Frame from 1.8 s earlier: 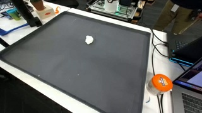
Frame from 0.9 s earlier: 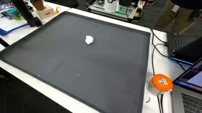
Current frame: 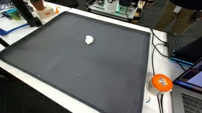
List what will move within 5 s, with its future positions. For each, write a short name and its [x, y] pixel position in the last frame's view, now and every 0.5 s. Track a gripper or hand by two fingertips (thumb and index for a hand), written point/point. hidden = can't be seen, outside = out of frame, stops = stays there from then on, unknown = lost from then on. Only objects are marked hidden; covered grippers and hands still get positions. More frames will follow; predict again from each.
gripper: outside outside/[95, 6] [80, 3]/[92, 9] [82, 11]/[94, 18] [80, 15]/[91, 22] [78, 16]/[89, 24] [74, 18]/[88, 25] [75, 26]/[87, 32] [76, 29]/[87, 36] [78, 31]/[89, 38] [79, 34]/[90, 41]

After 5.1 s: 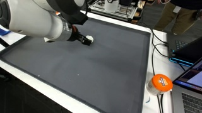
hand on the right: outside outside outside outside outside [199, 15]/[197, 20] [197, 15]/[194, 20] [196, 15]/[193, 20] [199, 16]/[197, 21] [198, 16]/[195, 21] [199, 17]/[196, 22]
gripper: [79, 34]/[90, 42] [80, 36]/[91, 43] [81, 36]/[91, 43] [81, 36]/[91, 43] [79, 38]/[90, 45] [77, 38]/[87, 45] [79, 39]/[89, 46] [82, 35]/[92, 41] [83, 32]/[94, 37] [84, 34]/[94, 40] [86, 33]/[96, 39]

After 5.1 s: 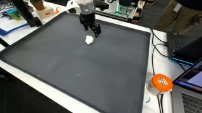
hand on the right: [200, 18]/[198, 23] [198, 17]/[196, 22] [198, 17]/[195, 22] [198, 17]/[196, 21] [198, 16]/[196, 21] [198, 15]/[195, 20] [197, 14]/[194, 20] stops
gripper: [87, 31]/[96, 37] [86, 29]/[96, 36] [84, 27]/[94, 33] [84, 27]/[94, 32] [84, 27]/[93, 32] [83, 29]/[94, 33] [80, 29]/[92, 32] [92, 33]/[104, 35] [93, 36]/[105, 38] [87, 35]/[99, 37] [85, 33]/[96, 37]

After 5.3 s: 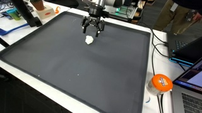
wooden roller with black grip block: hidden hidden [197, 15] [197, 11] [194, 9] [190, 8] [178, 3] [153, 6] [126, 13] [113, 18] [113, 15]
hand on the right: [196, 14]/[193, 19] [191, 13]/[191, 18] [193, 10]/[194, 13] [194, 11]/[193, 14] [192, 11]/[188, 15] [189, 10]/[183, 15] [179, 4]/[179, 7] [155, 8]/[155, 10] [127, 18]/[125, 21] [115, 22]/[112, 25] [113, 19]/[109, 22]
gripper: [85, 34]/[97, 37] [93, 32]/[106, 34] [100, 21]/[112, 24] [109, 1]/[124, 1] [109, 4]/[123, 5] [108, 3]/[122, 5] [106, 1]/[120, 4] stops

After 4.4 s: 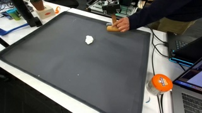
wooden roller with black grip block: [114, 18] [113, 15] [114, 15] [116, 15] [115, 15] [115, 15] [113, 14] [111, 14] [107, 12] [96, 6] [96, 8]
hand on the right: [116, 23]/[112, 26] [114, 20]/[110, 22] [115, 19]/[111, 22] [117, 19]/[113, 22] [116, 19]/[112, 22] [136, 9]/[134, 15] outside outside outside outside outside
gripper: [106, 1]/[120, 4] [106, 1]/[120, 4] [106, 1]/[120, 4] [107, 1]/[121, 4] [110, 3]/[118, 5] [110, 4]/[117, 5] [110, 4]/[117, 6] [110, 4]/[117, 6] outside outside outside

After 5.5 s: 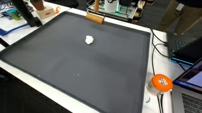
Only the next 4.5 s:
wooden roller with black grip block: [96, 10] [95, 12] [93, 15] [91, 19] [89, 23] [88, 25] [89, 25] [90, 25] [91, 25] [91, 26]
gripper: outside outside [90, 3]/[97, 5] [88, 9]/[94, 12] [86, 13]/[93, 16] [85, 15]/[92, 18] [87, 15]/[93, 17] [88, 17]/[94, 19] [88, 15]/[94, 18] [88, 17]/[95, 20]

